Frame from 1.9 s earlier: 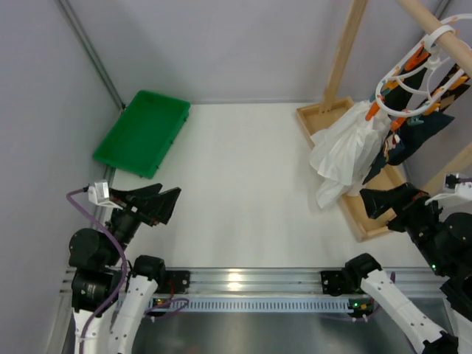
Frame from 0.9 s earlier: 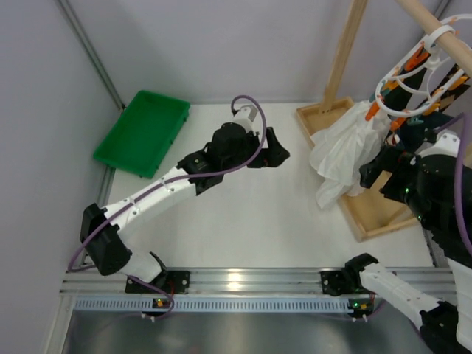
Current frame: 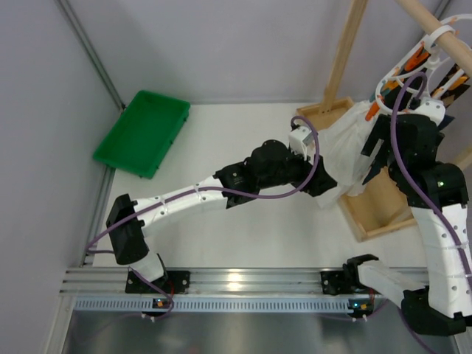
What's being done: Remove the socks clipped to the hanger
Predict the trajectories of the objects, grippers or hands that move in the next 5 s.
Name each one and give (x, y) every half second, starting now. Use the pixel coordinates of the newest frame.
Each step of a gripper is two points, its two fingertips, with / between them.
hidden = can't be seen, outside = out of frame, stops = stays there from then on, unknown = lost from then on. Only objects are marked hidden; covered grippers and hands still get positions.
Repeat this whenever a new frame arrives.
navy sock with motif: (382, 154) (376, 152) (364, 151) (356, 152) (352, 152) (350, 156) (350, 157) (350, 157) (345, 156) (269, 139) hidden
dark navy sock: (415, 136) (414, 136) (402, 139) (395, 141) stops
brown argyle sock: (444, 96) (444, 96) (444, 112) (441, 124) (434, 128) (429, 130) stops
brown argyle sock: (406, 90) (406, 90) (424, 94) (435, 96) hidden hidden hidden (454, 111) (454, 111) (455, 116) (455, 118)
robot's left gripper: (321, 173)/(337, 183) (326, 171)/(339, 182) (335, 154)/(355, 174) (351, 150)/(364, 164) (356, 152)/(356, 152) (354, 160)/(354, 160) (356, 162)/(356, 162) (356, 162)/(356, 162) (356, 162)/(356, 162) (292, 145)/(292, 145) (153, 93)/(153, 93)
robot's right gripper: (374, 142)/(405, 152) (377, 139)/(380, 140) (364, 135)/(364, 135) (354, 135)/(354, 135) (361, 121)/(388, 129) (370, 117)/(388, 121) (366, 116)/(383, 120) (368, 113)/(380, 115) (377, 109)/(378, 109) stops

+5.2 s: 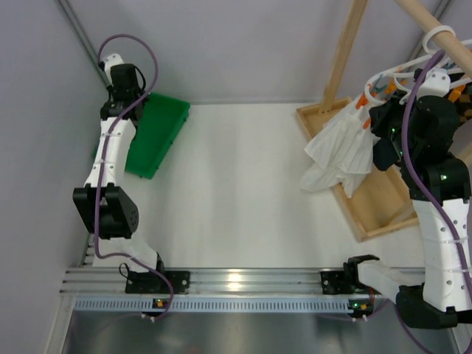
dark navy sock: (394, 142) (393, 142) (392, 143) (392, 143) (388, 142) (385, 138) (385, 139) (380, 139) stops
brown argyle sock: (429, 128) (428, 129) (426, 131) (425, 132) (418, 140) stops
brown argyle sock: (455, 118) (455, 118) (455, 118) (455, 118) (456, 122) (456, 124) hidden (451, 128) (447, 131) stops
white cloth: (342, 149) (341, 149) (340, 149) (339, 149) (341, 147) (345, 142) (349, 140) (346, 137) (345, 137) stops
robot's left gripper: (135, 98)/(135, 98) (136, 116)/(136, 116) (121, 127)/(141, 113) (164, 107)/(189, 96) (296, 145)/(319, 153) (340, 140)/(362, 149) (346, 137)/(369, 145) (328, 118)/(350, 123) (326, 123)/(347, 130) (325, 124)/(346, 132) (327, 139)/(346, 152)
robot's right gripper: (374, 109)/(375, 109) (373, 109)/(374, 110) (372, 109)/(373, 109) (371, 109)/(371, 109) (359, 103)/(364, 104) (347, 116)/(374, 120) (390, 128)/(421, 136) (385, 136)/(415, 145) (376, 136)/(402, 144) (382, 126)/(401, 132) (377, 128)/(377, 128)

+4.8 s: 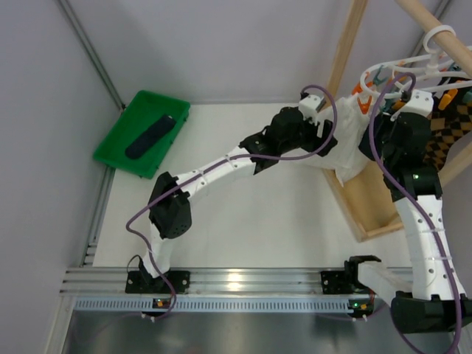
dark navy sock: (381, 138) (377, 137) (373, 137) (374, 138) (376, 138) (376, 138) (373, 138) (371, 138) (370, 138) stops
brown argyle sock: (419, 139) (418, 140) (416, 140) (416, 140) (416, 140) (416, 140) (414, 141) (412, 142) (409, 143) stops
robot's left gripper: (318, 133)/(337, 143) (351, 157)/(371, 176) (334, 152)/(358, 164) (338, 157)/(360, 170) (355, 154)/(382, 168) (363, 153)/(368, 156) (354, 156)/(354, 156) (351, 159)/(351, 159) (353, 163)/(353, 163) (347, 159)/(347, 159) (347, 159)/(347, 159)
robot's right gripper: (382, 128)/(382, 128) (373, 125)/(373, 125) (368, 134)/(368, 134) (369, 136)/(369, 136) (368, 137)/(368, 137) (366, 138)/(366, 138) (363, 139)/(370, 142) (370, 136)/(404, 146) (391, 119)/(430, 129) (386, 105)/(419, 110) (383, 102)/(412, 105)

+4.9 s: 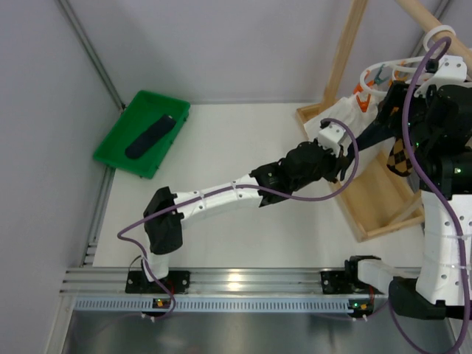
dark navy sock: (367, 139) (365, 138) (364, 137) (363, 143) (252, 131) (185, 129) (166, 129) (160, 135) (157, 139) stops
brown argyle sock: (407, 144) (404, 146) (400, 148) (393, 151) (400, 148) (396, 150) stops
robot's left gripper: (348, 159)/(348, 159) (346, 159)/(346, 159) (346, 158)/(346, 158) (342, 161)/(342, 161) (256, 135)/(256, 135) (165, 117)/(165, 117) (145, 121)/(145, 121) (136, 144)/(151, 130) (135, 152)/(151, 134) (202, 154)/(227, 144) (296, 151)/(320, 156)
robot's right gripper: (382, 103)/(411, 106) (382, 94)/(405, 96) (386, 93)/(394, 93) (391, 91)/(392, 91) (392, 92)/(392, 92) (392, 92)/(393, 93) (390, 92)/(391, 92) (389, 92)/(390, 93) (385, 91)/(386, 92) stops

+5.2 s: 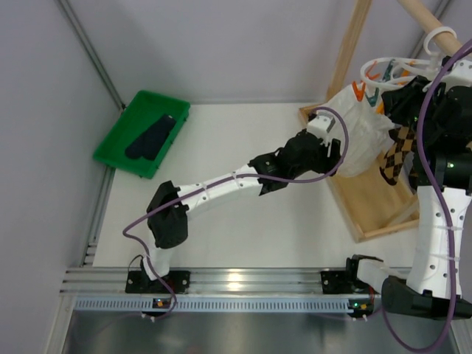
brown argyle sock: (398, 150) (400, 151) (396, 148) (399, 148) (393, 142) (381, 146) (363, 135) stops
white cloth: (353, 131) (350, 131) (347, 129) (344, 128) (342, 127) (344, 128) (353, 128) stops
robot's left gripper: (325, 153)/(342, 160) (362, 152)/(377, 163) (372, 149)/(392, 164) (383, 155)/(407, 167) (385, 160)/(385, 161) (377, 173)/(377, 173) (340, 163)/(340, 163) (334, 163)/(334, 163) stops
robot's right gripper: (383, 94)/(388, 95) (382, 94)/(387, 96) (379, 91)/(383, 93) (380, 92)/(384, 93) (378, 93)/(386, 96) (363, 113)/(388, 121) (382, 115)/(407, 121) (395, 102)/(416, 108) (403, 103)/(424, 110) (407, 95)/(421, 100) (410, 96)/(421, 100)

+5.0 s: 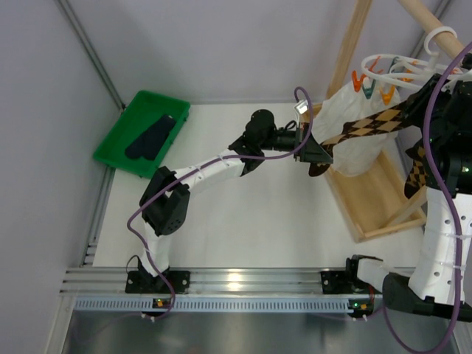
brown argyle sock: (361, 133) (343, 151) (287, 157) (197, 130) (144, 126) (138, 139) (137, 143) stops
brown argyle sock: (422, 162) (419, 163) (415, 164) (409, 165) (405, 165) (403, 165) (402, 166) (404, 166) (408, 167) hidden (395, 175)
white cloth: (353, 128) (355, 127) (354, 125) (353, 119) (351, 113) (350, 113) (351, 112) (350, 113) (351, 121) (359, 124) (367, 124)
white round clip hanger: (420, 73) (420, 73) (420, 72) (418, 69) (416, 66) (415, 65) (415, 64) (415, 65) (419, 68) (421, 71) (423, 76)
robot's left gripper: (332, 160)/(332, 161) (332, 161)/(332, 161) (313, 154)/(313, 154) (186, 114)/(186, 114) (140, 119)/(140, 119) (140, 128)/(140, 128) (131, 145)/(147, 130) (181, 130)/(201, 116) (300, 146)/(319, 150) (354, 145)/(361, 147) (340, 131)/(347, 131)
robot's right gripper: (411, 96)/(421, 99) (415, 96)/(421, 98) (412, 96)/(418, 98) (403, 98)/(408, 100) (398, 97)/(403, 98) (397, 97)/(402, 98) (395, 97)/(400, 98) (388, 96)/(396, 98) (370, 103)/(394, 111) (372, 120)/(402, 132) (373, 125)/(403, 138)

